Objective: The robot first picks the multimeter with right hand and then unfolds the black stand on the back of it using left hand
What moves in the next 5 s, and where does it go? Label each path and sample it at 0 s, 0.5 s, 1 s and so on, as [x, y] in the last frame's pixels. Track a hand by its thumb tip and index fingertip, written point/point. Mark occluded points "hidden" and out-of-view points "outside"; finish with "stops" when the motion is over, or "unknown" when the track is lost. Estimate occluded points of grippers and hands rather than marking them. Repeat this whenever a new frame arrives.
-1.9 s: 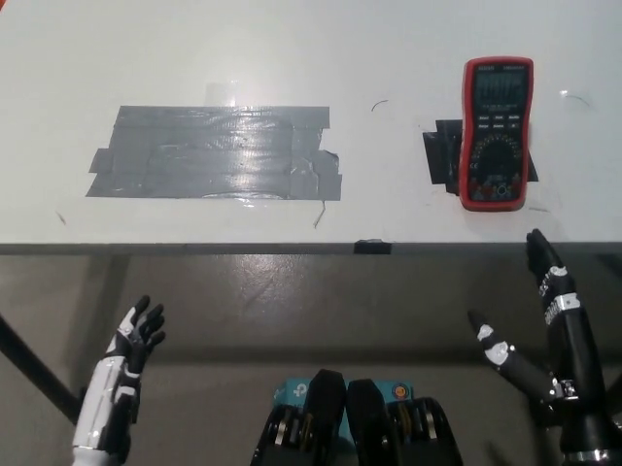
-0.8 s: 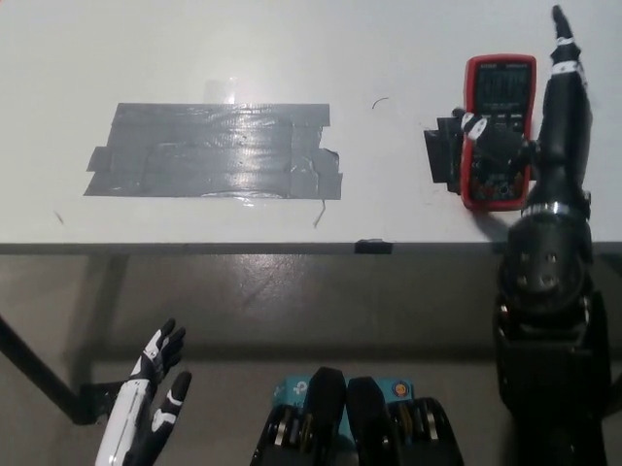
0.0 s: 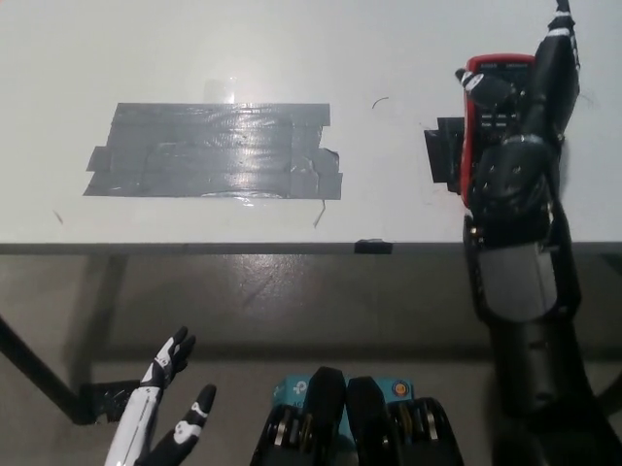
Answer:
left robot hand: [212, 385]/[185, 328] [224, 389]/[198, 329] [225, 392]/[200, 332] [228, 395]/[202, 333] [229, 398]/[203, 334] [230, 403]/[205, 337] [230, 405]/[204, 338] [231, 405]/[204, 338] [231, 405]/[205, 338] [232, 403]/[206, 336] [232, 401]/[206, 332]
right robot hand: [458, 72]/[561, 0] [458, 54]/[558, 0] [457, 54]/[557, 0] [450, 56]/[546, 0] [444, 67]/[530, 0] [444, 65]/[526, 0] [444, 62]/[526, 0] [449, 70]/[530, 0] [449, 90]/[530, 12] [446, 96]/[527, 22] [448, 93]/[527, 23]

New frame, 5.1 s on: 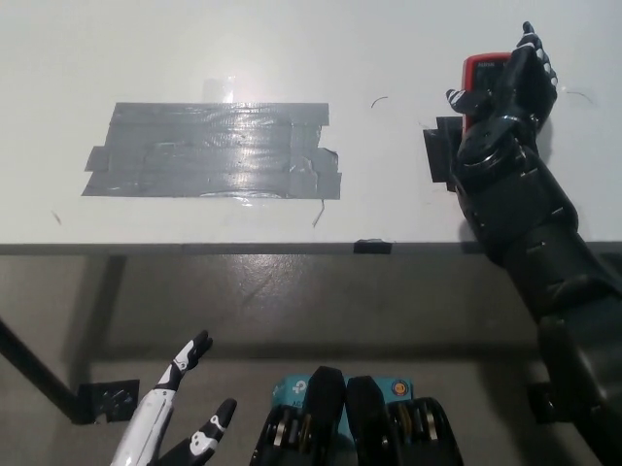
red multimeter: [496, 132] [491, 133] [485, 133] [482, 132] [475, 128] [467, 147] [468, 178] [478, 168] [443, 176] [426, 207] [422, 226]
left robot hand: [232, 400]/[206, 331] [231, 395]/[204, 326] [229, 393]/[202, 324] [227, 392]/[201, 323] [226, 394]/[201, 326] [230, 379]/[203, 302] [244, 329]/[212, 225] [272, 272]/[235, 134] [264, 287]/[237, 80] [130, 389]/[152, 59] [92, 434]/[115, 67]
right robot hand: [449, 92]/[527, 22] [449, 88]/[521, 26] [450, 76]/[510, 48] [465, 67]/[519, 59] [493, 57]/[537, 71] [514, 82]/[541, 108] [531, 119]/[534, 143] [560, 102]/[543, 113] [535, 61]/[446, 29] [508, 87]/[405, 52] [499, 105]/[396, 75]

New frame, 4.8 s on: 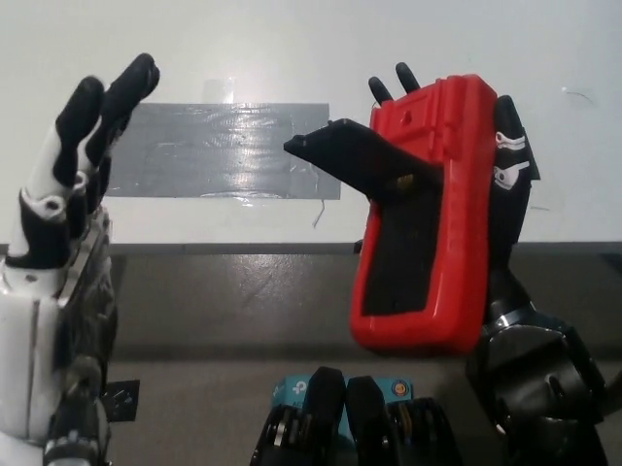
red multimeter: [426, 217] [417, 241] [421, 252] [425, 260] [430, 267] [430, 265] [441, 254] [476, 223] [480, 216] [478, 212] [468, 212]
left robot hand: [76, 461]/[94, 79] [117, 393]/[147, 50] [110, 405]/[147, 65] [163, 404]/[208, 102] [213, 401]/[245, 111] [236, 437]/[283, 135] [238, 464]/[307, 175] [272, 464]/[341, 227] [254, 464]/[312, 181] [276, 464]/[354, 190] [324, 464]/[433, 244]
right robot hand: [504, 97]/[401, 65] [492, 116]/[387, 90] [493, 119]/[381, 86] [496, 121]/[378, 78] [508, 127]/[384, 81] [511, 125]/[381, 68] [521, 116]/[396, 73] [569, 80]/[423, 22] [572, 72]/[424, 17] [568, 68]/[420, 14] [560, 67]/[412, 11]

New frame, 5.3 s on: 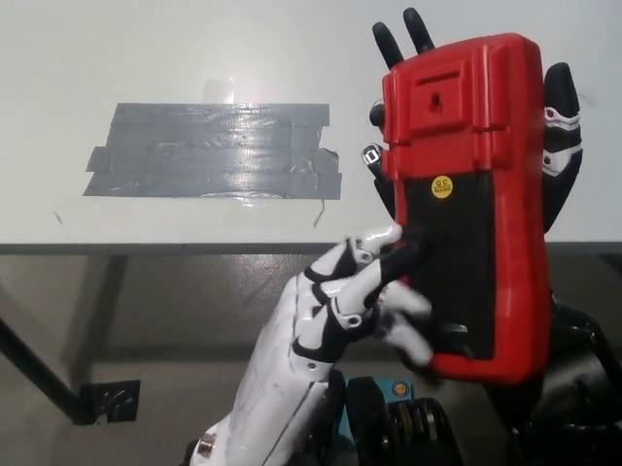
red multimeter: [466, 210] [488, 198] [545, 102] [519, 78] [485, 128] [480, 164] [484, 112] [467, 50] [408, 108] stops
left robot hand: [321, 464]/[420, 243] [323, 464]/[416, 260] [292, 464]/[342, 270] [257, 464]/[302, 291] [231, 464]/[271, 295] [221, 464]/[255, 305] [223, 464]/[239, 310] [227, 464]/[221, 306] [220, 464]/[212, 292] [225, 440]/[209, 271] [216, 365]/[197, 212]
right robot hand: [559, 65]/[409, 10] [581, 57]/[431, 5] [620, 0]/[510, 0] [577, 0]/[522, 0] [514, 43]/[511, 55] [481, 87]/[506, 99] [476, 55]/[512, 59] [472, 2]/[515, 0] [447, 9]/[499, 0] [451, 10]/[506, 0] [448, 62]/[488, 0]

